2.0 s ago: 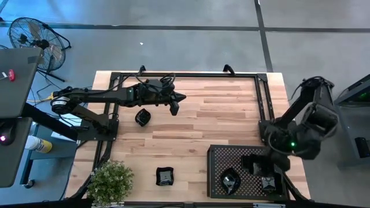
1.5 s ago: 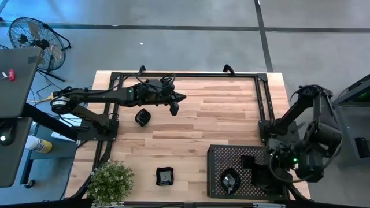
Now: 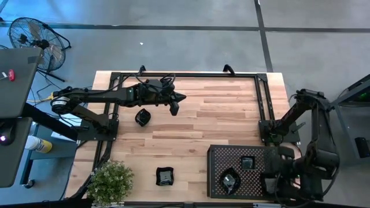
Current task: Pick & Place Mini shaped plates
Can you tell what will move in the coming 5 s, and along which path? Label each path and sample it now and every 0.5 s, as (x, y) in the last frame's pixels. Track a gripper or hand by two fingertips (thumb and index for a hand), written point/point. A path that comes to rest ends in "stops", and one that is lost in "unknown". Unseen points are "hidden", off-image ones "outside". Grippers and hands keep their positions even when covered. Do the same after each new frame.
black leaf-shaped plate: (143, 117) (143, 117) (143, 117) (143, 117) (143, 117) (143, 117) (143, 117) (153, 108) (174, 98) (187, 98) (190, 99)
robot's left gripper: (186, 96)/(186, 96) (184, 94)/(184, 94) (181, 96)/(181, 96) (171, 96)/(171, 96) (157, 100)/(157, 100) (138, 106)/(140, 106) (136, 115)/(141, 116) (146, 110)/(146, 110) (167, 92)/(167, 92) (184, 95)/(184, 95) (184, 95)/(184, 95)
robot's right gripper: (275, 175)/(275, 174) (275, 173)/(275, 169) (250, 131)/(250, 131) (239, 114)/(239, 114) (213, 108)/(213, 108) (212, 103)/(212, 103) (212, 103)/(212, 103) (213, 102)/(213, 102) (208, 101)/(209, 100) (197, 93)/(199, 90) (197, 93)/(198, 92)

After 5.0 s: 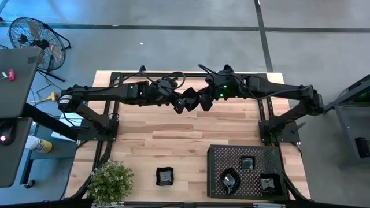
black leaf-shaped plate: (190, 99) (190, 99) (192, 99) (208, 131) (225, 163) (231, 177) (230, 181) stops
robot's left gripper: (184, 95)/(184, 95) (184, 95)/(184, 95) (183, 93)/(184, 95) (178, 90)/(178, 90) (177, 98)/(177, 98) (177, 98)/(177, 98) (174, 94)/(174, 95) (172, 92)/(172, 92) (166, 91)/(166, 91) (154, 88)/(154, 88) (145, 90)/(150, 90)
robot's right gripper: (197, 93)/(198, 92) (195, 97)/(197, 94) (197, 94)/(197, 94) (216, 106)/(216, 106) (234, 160)/(234, 160) (236, 174)/(236, 174) (237, 179)/(238, 176) (236, 178)/(236, 177) (236, 172)/(237, 168) (228, 150)/(228, 150) (224, 145)/(224, 144)

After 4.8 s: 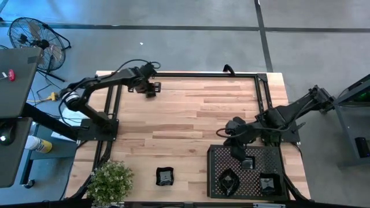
small black square plate: (150, 92) (150, 92) (150, 92) (166, 96) (181, 99) (195, 103) (197, 103) (201, 102) (216, 110) (247, 155) (245, 162)
robot's left gripper: (148, 91)/(151, 90) (145, 93)/(149, 93) (147, 96)/(149, 95) (153, 91)/(153, 91) (180, 96)/(180, 96) (190, 101)/(190, 102) (192, 102)/(192, 102) (192, 102)/(192, 103) (186, 95)/(187, 97) (184, 106)/(184, 106) (184, 106)/(184, 106)
robot's right gripper: (224, 145)/(224, 145) (224, 144)/(224, 144) (223, 143)/(223, 143) (229, 139)/(229, 139) (221, 113)/(221, 113) (208, 100)/(209, 98) (200, 101)/(201, 99) (201, 101)/(201, 101) (217, 106)/(217, 105) (246, 150)/(246, 150) (245, 158)/(245, 157)

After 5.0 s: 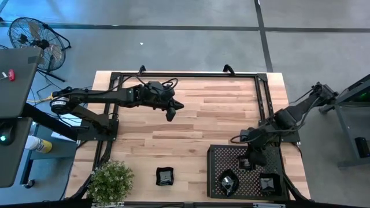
black wavy square plate: (165, 176) (165, 176) (165, 176) (165, 176) (165, 176) (165, 176) (165, 176) (165, 176) (165, 176) (165, 176) (169, 159)
robot's left gripper: (184, 106)/(184, 106) (183, 107)/(183, 107) (182, 108)/(183, 108) (180, 110)/(180, 110) (173, 119)/(173, 119) (173, 120)/(173, 121) (171, 125)/(171, 125) (163, 148)/(163, 149) (164, 163)/(165, 167) (164, 167)/(165, 171) (167, 156)/(167, 156)
robot's right gripper: (245, 158)/(245, 157) (249, 159)/(249, 158) (252, 161)/(252, 161) (252, 162)/(252, 160) (251, 162)/(250, 162) (244, 161)/(244, 161) (238, 154)/(238, 154) (234, 138)/(234, 138) (235, 124)/(235, 123) (236, 122)/(236, 122) (236, 118)/(236, 118)

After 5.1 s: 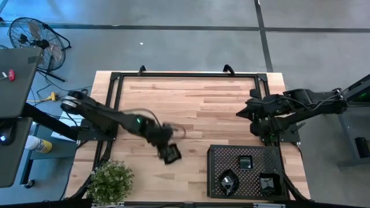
black wavy square plate: (170, 154) (188, 118) (192, 111) (194, 109) (218, 131) (247, 159) (270, 182) stops
robot's left gripper: (168, 147)/(168, 147) (182, 109)/(182, 109) (186, 106)/(187, 106) (187, 105)/(188, 105) (183, 93)/(183, 94) (180, 101)/(181, 101) (180, 101)/(181, 101) (180, 101)/(181, 102) (182, 101)/(182, 101) (181, 93)/(181, 93) (161, 88)/(161, 88)
robot's right gripper: (236, 116)/(236, 116) (218, 113)/(219, 111) (200, 108)/(202, 105) (199, 106)/(199, 106) (224, 106)/(224, 106) (252, 149)/(252, 149) (271, 174)/(271, 174) (272, 176)/(271, 174) (267, 164)/(266, 163) (228, 117)/(228, 117) (224, 100)/(224, 100)

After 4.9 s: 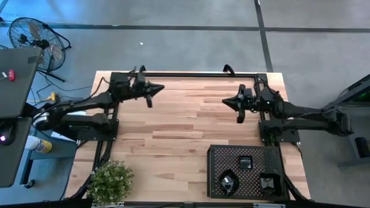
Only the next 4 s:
human hand: outside outside outside outside outside outside (0, 141)/(6, 131) (0, 137)/(8, 126) (0, 134)/(9, 122)
robot's left gripper: (165, 86)/(165, 86) (148, 95)/(148, 95) (143, 98)/(143, 98) stops
robot's right gripper: (222, 101)/(222, 101) (235, 100)/(235, 100) (238, 95)/(238, 95) stops

